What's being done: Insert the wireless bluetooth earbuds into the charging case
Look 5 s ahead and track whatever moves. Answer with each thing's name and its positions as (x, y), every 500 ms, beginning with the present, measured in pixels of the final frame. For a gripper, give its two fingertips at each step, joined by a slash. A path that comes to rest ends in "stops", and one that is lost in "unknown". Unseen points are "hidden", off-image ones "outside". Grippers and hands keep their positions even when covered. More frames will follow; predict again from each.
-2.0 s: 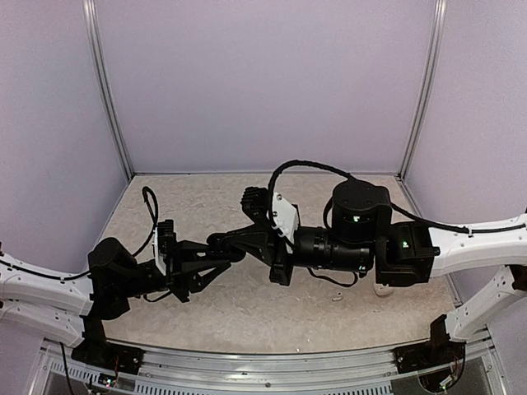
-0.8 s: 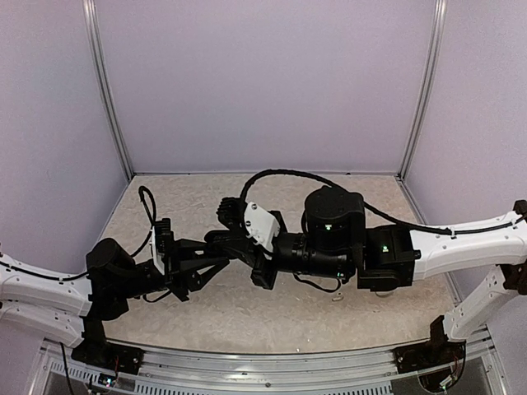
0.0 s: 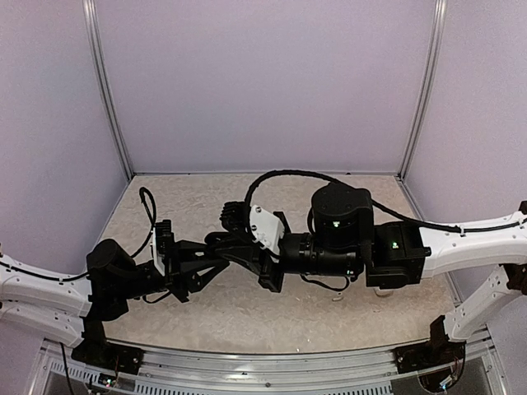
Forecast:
robot's right gripper: (217, 253)/(219, 246) (218, 248)/(219, 245) (215, 249)/(215, 248) (217, 246)/(217, 245) (214, 246)/(215, 244) (223, 247)/(243, 199) (297, 194)/(327, 172) (350, 228)/(373, 222) (357, 255)/(377, 252) (356, 252)/(368, 251) (352, 251)/(358, 250)

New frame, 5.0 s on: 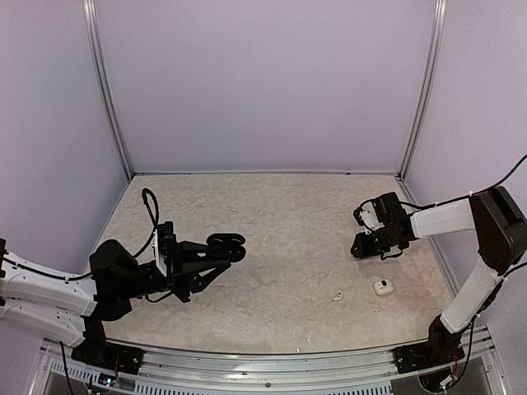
black earbud: (361, 254) hidden (333, 254) (332, 255) (310, 265) (277, 281) (269, 295) stops
robot's right gripper: (352, 251)/(358, 250) (304, 257)/(308, 254) (319, 241)/(326, 237) (332, 251)/(340, 248) (326, 254)/(329, 253) (275, 277)/(277, 275) (265, 296)/(268, 284) (272, 302)/(281, 284) (273, 301)/(284, 284) (276, 293)/(287, 280) (280, 290)/(288, 277)

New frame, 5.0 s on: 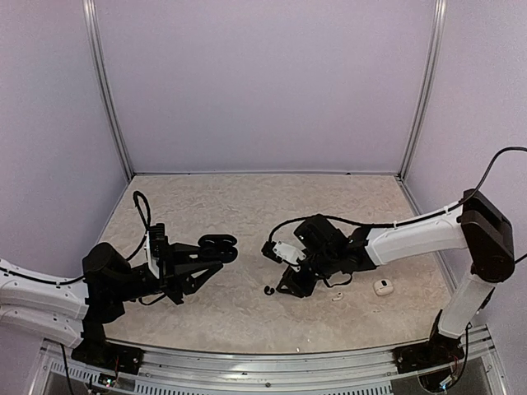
black charging case: (218, 249) (217, 248) (217, 247) (217, 247) (217, 247) (217, 248) (219, 256) (223, 264) (229, 267) (233, 271) (234, 273)
black earbud: (269, 290) (269, 290) (269, 290) (269, 289) (270, 286) (273, 269) (269, 260) (261, 260) (254, 270) (245, 279) (241, 281)
robot's left gripper: (218, 252)/(220, 262) (218, 251)/(220, 262) (217, 250)/(219, 261) (217, 250)/(219, 260) (217, 250)/(219, 260) (217, 250)/(219, 260) (218, 257)/(219, 268) (224, 267)/(224, 278) (230, 270)/(230, 281) (232, 273)/(232, 285) (233, 276)/(233, 287)
robot's right gripper: (278, 290)/(285, 277) (264, 295)/(268, 286) (266, 295)/(269, 287) (267, 293)/(270, 285) (269, 286)/(269, 285) (273, 273)/(273, 273) (283, 248)/(283, 248) (258, 278)/(258, 278) (249, 282)/(249, 282) (247, 280)/(247, 280) (244, 282)/(244, 282)

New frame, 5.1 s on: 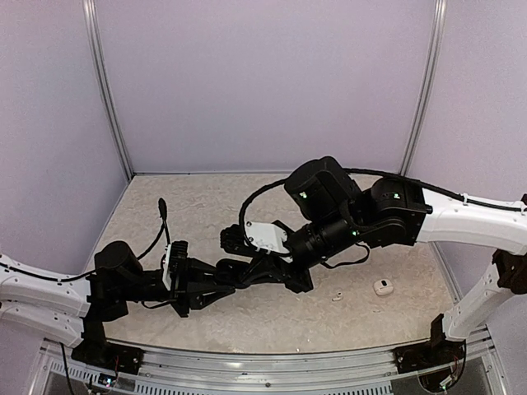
black charging case: (235, 273) (234, 273) (233, 270) (231, 267) (230, 266) (227, 264) (225, 262) (225, 263) stops
black earbud: (241, 281) (241, 280) (240, 275) (240, 271) (237, 271) (235, 271) (234, 269) (234, 270) stops
robot's left gripper: (233, 276)/(233, 287) (233, 276)/(233, 287) (231, 271)/(231, 283) (230, 270)/(231, 282) (230, 269)/(230, 281) (227, 268)/(227, 279) stops
robot's right gripper: (244, 282)/(244, 280) (244, 281)/(243, 269) (243, 270)/(243, 264) (241, 270)/(241, 267) (239, 273)/(240, 268) (242, 277)/(243, 263) (243, 272)/(244, 259) (239, 265)/(239, 259) (237, 267)/(237, 266) (238, 272)/(238, 267) (243, 260)/(244, 243)

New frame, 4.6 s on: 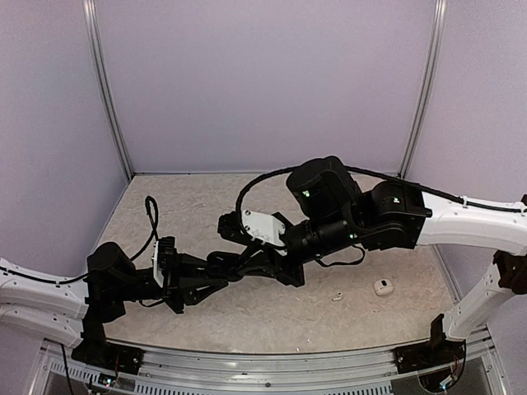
black charging case: (226, 266) (226, 267) (226, 267) (226, 267) (226, 267) (227, 264) (230, 253) (235, 241) (238, 235) (239, 235) hidden
robot's left gripper: (226, 269)/(226, 281) (225, 269)/(226, 280) (226, 269)/(226, 281) (226, 269)/(226, 281) (227, 266)/(227, 277) (227, 264)/(228, 275) (227, 249)/(229, 258) (236, 244)/(237, 251) (239, 238)/(240, 244) (239, 237)/(241, 242) (221, 220)/(231, 235)
robot's right gripper: (239, 272)/(239, 263) (243, 256)/(245, 233) (238, 262)/(239, 228) (235, 277)/(234, 244) (235, 280)/(232, 258) (235, 278)/(232, 259) (260, 263)/(262, 229) (253, 254)/(259, 222) (244, 260)/(248, 229) (238, 247)/(242, 226) (247, 226)/(253, 208)

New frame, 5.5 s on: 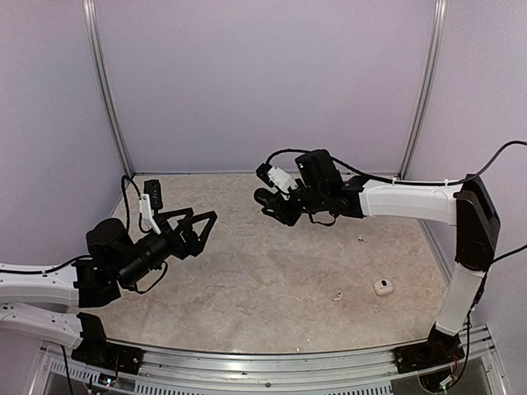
black charging case: (267, 198) (268, 204) (264, 207) (265, 213) stops
robot's left gripper: (191, 211)/(214, 214) (178, 221)/(205, 213) (178, 222)/(207, 216) (185, 221)/(215, 219) (194, 221)/(224, 225) (207, 224)/(235, 233) (217, 224)/(244, 234) (215, 220)/(242, 230) stops
robot's right gripper: (264, 210)/(272, 201) (267, 214)/(274, 209) (262, 216)/(271, 211) (262, 221)/(276, 213) (294, 212)/(318, 201) (351, 242)/(381, 239) (366, 280)/(396, 288) (367, 277)/(393, 292) (369, 271)/(390, 283) (356, 263)/(379, 270) (358, 282)/(381, 284)

